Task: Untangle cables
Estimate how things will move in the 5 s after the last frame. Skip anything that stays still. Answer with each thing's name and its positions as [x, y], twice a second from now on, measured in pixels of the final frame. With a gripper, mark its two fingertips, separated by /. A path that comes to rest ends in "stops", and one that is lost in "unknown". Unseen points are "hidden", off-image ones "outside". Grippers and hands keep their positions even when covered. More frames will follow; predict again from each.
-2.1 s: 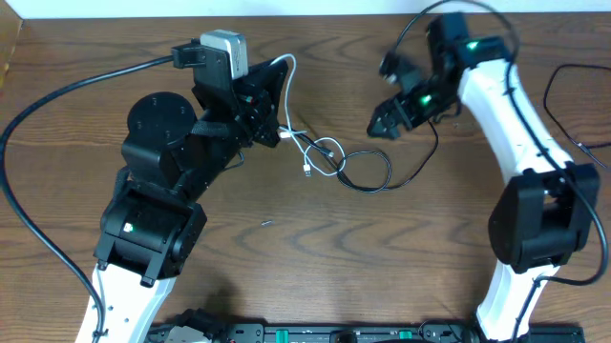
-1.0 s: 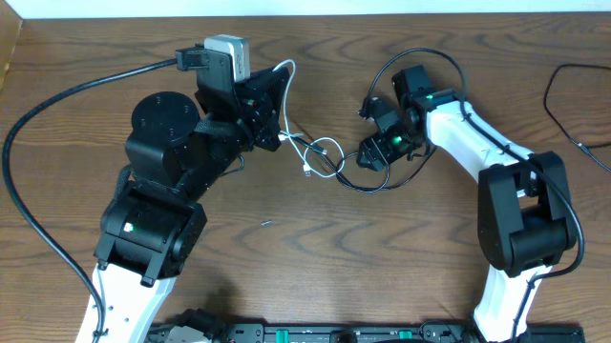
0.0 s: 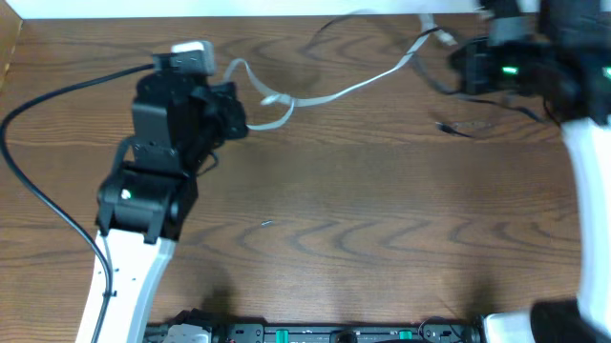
white cable: [310, 91] [329, 79] [268, 105] [115, 141] [134, 138] [234, 57] [329, 84] [264, 95] [248, 98] [271, 95] [293, 88]
black cable: [430, 72] [520, 100] [561, 99] [600, 122] [569, 170] stops
robot's left gripper: [226, 85]/[227, 85] [143, 91]/[145, 91] [107, 100]/[109, 99] [107, 98]/[108, 97] [202, 80]/[204, 80] [271, 20]/[272, 21] outside outside outside outside outside
robot's right gripper: [460, 58]/[460, 58] [591, 80]/[591, 80] outside outside outside [511, 93]/[555, 84] [348, 109]/[383, 70] [259, 99]/[276, 80] [277, 93]/[291, 72] [236, 119]/[237, 95] [278, 86]/[278, 86]

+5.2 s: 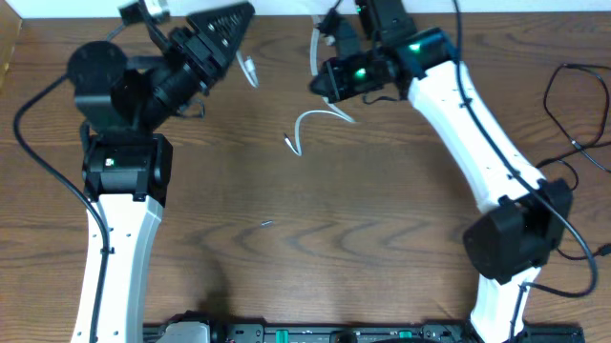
white cable: [302, 86] [405, 98] [394, 98] [394, 98] [395, 98] [428, 109] [461, 120] [494, 131] stops
robot's left gripper: [243, 27]/[252, 15] [242, 72]/[268, 64] [239, 78]/[268, 70] [235, 80]/[265, 70] stops
robot's right gripper: [318, 86]/[318, 86] [481, 50]/[481, 50] [536, 60]/[545, 62] [405, 89]/[440, 80] [401, 87]/[404, 86] [458, 80]/[458, 80] outside [568, 81]/[605, 88] [502, 122]/[572, 122] [545, 154]/outside [529, 130]/[606, 138]

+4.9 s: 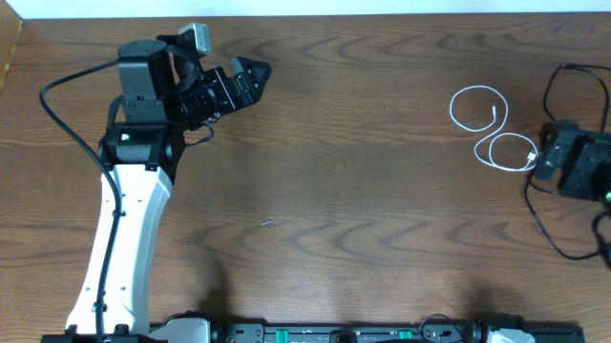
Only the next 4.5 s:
robot's left gripper: [232, 80]/[268, 69] [232, 81]/[268, 69] [232, 81]/[268, 69] [232, 81]/[268, 69] [232, 81]/[268, 70] [219, 102]/[259, 88] [190, 114]/[244, 128] [189, 177]/[240, 187] [187, 190]/[238, 197] [186, 190]/[237, 197]
robot's right gripper: [543, 124]/outside [479, 164]/[542, 164] [450, 186]/[504, 182] [442, 195]/[494, 190] stops

